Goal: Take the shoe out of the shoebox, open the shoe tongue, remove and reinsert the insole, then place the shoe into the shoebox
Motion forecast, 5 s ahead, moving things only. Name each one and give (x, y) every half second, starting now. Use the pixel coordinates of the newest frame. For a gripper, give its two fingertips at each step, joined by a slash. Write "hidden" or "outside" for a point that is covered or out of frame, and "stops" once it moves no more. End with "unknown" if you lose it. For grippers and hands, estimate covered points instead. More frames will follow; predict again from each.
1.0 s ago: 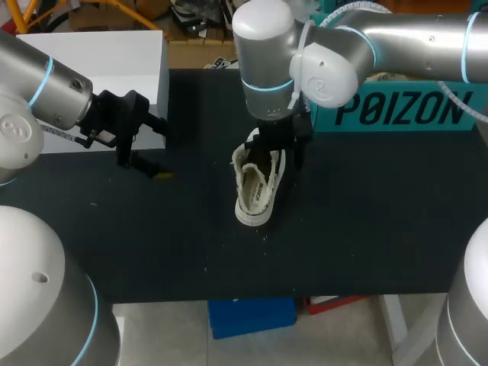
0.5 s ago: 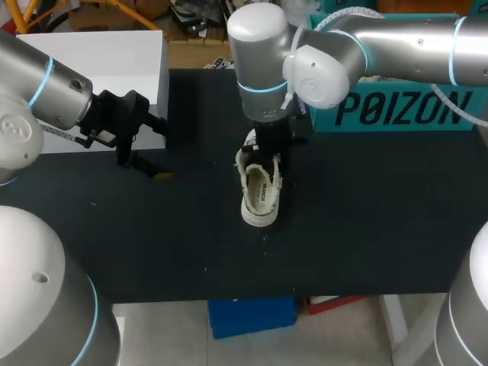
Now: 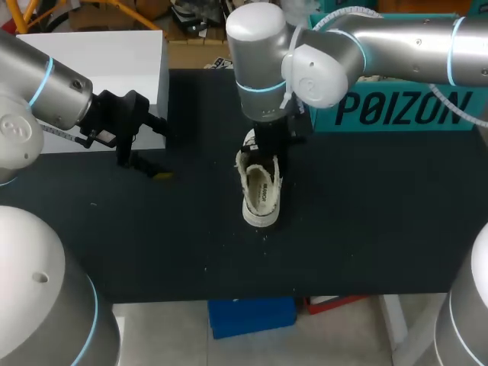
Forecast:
white canvas sneaker: (261, 176) (265, 139) (282, 94) (293, 76) (305, 66) (334, 43) (348, 32) (354, 27) (376, 26) (393, 27) (391, 34)
robot's right gripper: (277, 176)/(278, 176) (276, 134)/(276, 133) (301, 72)/(301, 72) (304, 63)/(304, 63) (316, 55)/(316, 54) (342, 26)/(342, 26) (357, 13)/(357, 13) (358, 12)/(358, 11) (382, 10)/(382, 9) (399, 10)/(398, 10) (397, 19)/(397, 18)

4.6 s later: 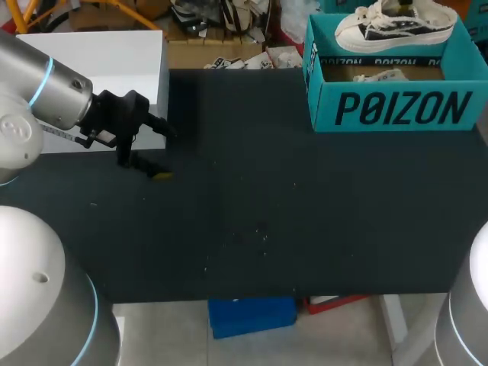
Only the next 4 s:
white canvas sneaker: (396, 27) (390, 35) (384, 46) (380, 59) (377, 64) (375, 66) stops
robot's right gripper: (400, 11)/(400, 11) (396, 21)/(396, 21) (387, 36)/(387, 36) (382, 51)/(382, 51) (380, 58)/(380, 56) (385, 48)/(384, 41) (394, 39)/(394, 35) (389, 24)/(389, 19) (365, 55)/(370, 51)

